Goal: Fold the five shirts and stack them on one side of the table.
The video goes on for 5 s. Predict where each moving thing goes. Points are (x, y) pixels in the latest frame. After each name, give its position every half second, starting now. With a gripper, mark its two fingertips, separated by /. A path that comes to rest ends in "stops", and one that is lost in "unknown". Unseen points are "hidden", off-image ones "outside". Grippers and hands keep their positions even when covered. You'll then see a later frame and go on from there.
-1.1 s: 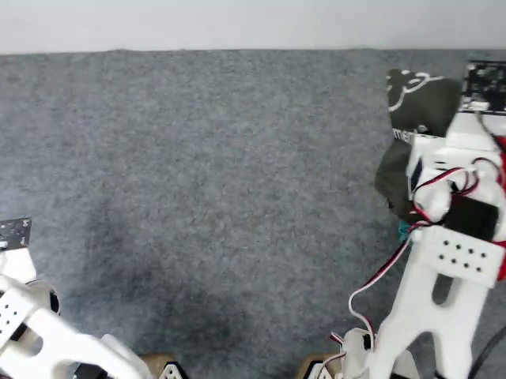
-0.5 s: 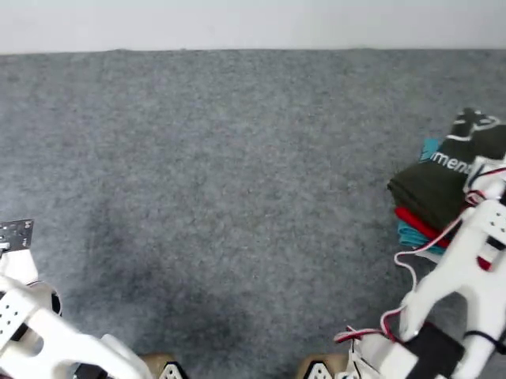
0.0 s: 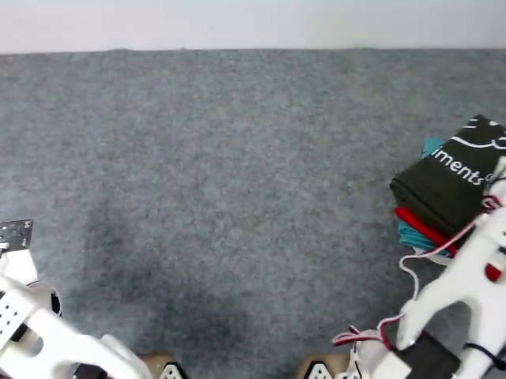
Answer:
left gripper: (38, 288)/(28, 291) (38, 288)/(28, 291) (38, 288)/(28, 291) (42, 282)/(33, 285) (57, 271)/(48, 274) (111, 251)/(101, 253) (143, 252)/(133, 252) (146, 255)/(136, 255) (148, 262)/(139, 262) (149, 268)/(141, 268) (150, 272)/(142, 272)
right gripper: outside (459, 174)/(441, 170) (496, 188)/(481, 183) (493, 190)/(478, 185) (481, 192)/(467, 188) (435, 205)/(422, 202) (393, 247)/(381, 245) (376, 265)/(365, 264) (372, 270)/(362, 269) (368, 275)/(359, 275) (365, 278)/(357, 278)

